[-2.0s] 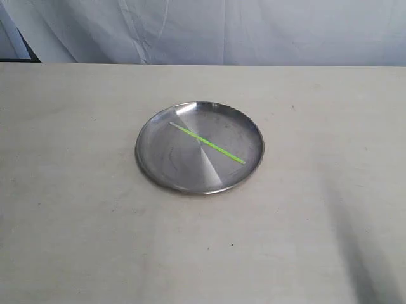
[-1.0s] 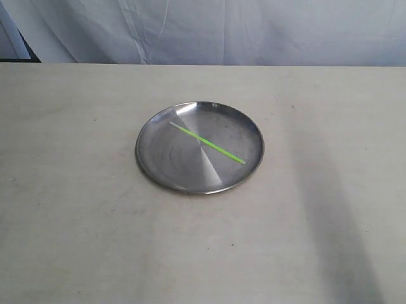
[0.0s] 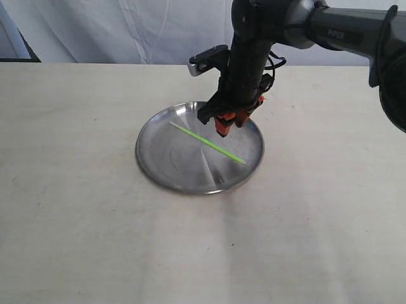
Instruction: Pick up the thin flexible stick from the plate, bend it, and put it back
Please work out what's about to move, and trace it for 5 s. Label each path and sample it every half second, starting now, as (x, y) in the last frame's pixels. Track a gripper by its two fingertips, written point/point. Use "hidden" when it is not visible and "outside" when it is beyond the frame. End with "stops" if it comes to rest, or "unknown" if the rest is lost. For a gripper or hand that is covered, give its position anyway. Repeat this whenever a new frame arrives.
thin green glow stick: (207, 143) (206, 144) (200, 146) (191, 126) (176, 108) (133, 160) (54, 176) (38, 174) (11, 209) (25, 188) (39, 167)
robot's left gripper: outside outside outside outside outside outside outside outside (31, 171)/(32, 171) (8, 141)/(8, 141) (28, 114)/(27, 113)
robot's right gripper: (220, 135)/(238, 124) (222, 157)/(239, 144) (218, 168)/(220, 167) (206, 124)/(208, 122) (201, 130)/(203, 129) (156, 187)/(157, 186) (82, 225)/(84, 223) (57, 232)/(59, 229) (5, 248)/(20, 235) (9, 266)/(24, 251) (7, 267)/(8, 265)

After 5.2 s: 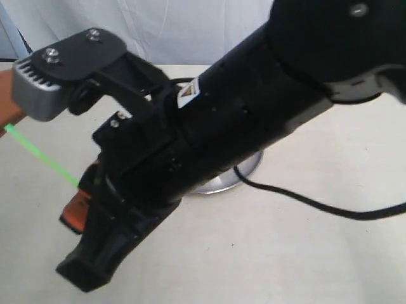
thin green glow stick: (44, 158) (63, 88) (67, 84) (70, 95) (67, 91) (70, 98) (66, 83) (59, 108) (67, 112) (75, 116) (84, 124)
robot's left gripper: (41, 89)/(41, 88) (66, 7)/(64, 5) (89, 25)/(89, 24) (111, 78)/(112, 78) (94, 33)/(94, 32) (110, 77)/(112, 77) (116, 92)/(116, 92) (103, 52)/(102, 49) (95, 36)/(95, 36) (85, 13)/(84, 12) (94, 32)/(94, 32)
robot's right gripper: (59, 227)/(60, 225) (82, 148)/(84, 147) (74, 158)/(75, 157) (63, 186)/(65, 184) (75, 179)/(77, 178) (78, 181)/(79, 180) (69, 158)/(71, 157) (72, 191)/(74, 190) (78, 198)/(80, 196) (102, 190)/(103, 188) (108, 194)/(109, 193)

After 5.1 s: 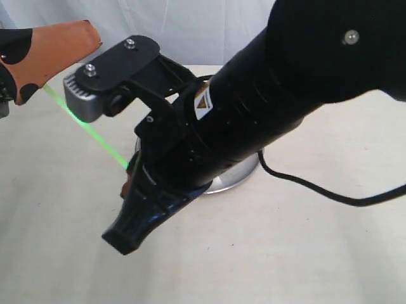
thin green glow stick: (86, 125) (154, 117) (193, 126) (192, 146) (198, 144) (201, 143) stops
robot's left gripper: (95, 37)/(96, 37) (88, 36)/(92, 36) (52, 38)/(52, 38) outside outside outside outside stops
robot's right gripper: (126, 196)/(127, 195) (208, 145)/(208, 144) (208, 156)/(209, 155) (201, 156)/(217, 141) (218, 29)/(218, 29) outside (334, 36)/(334, 36) outside outside stops

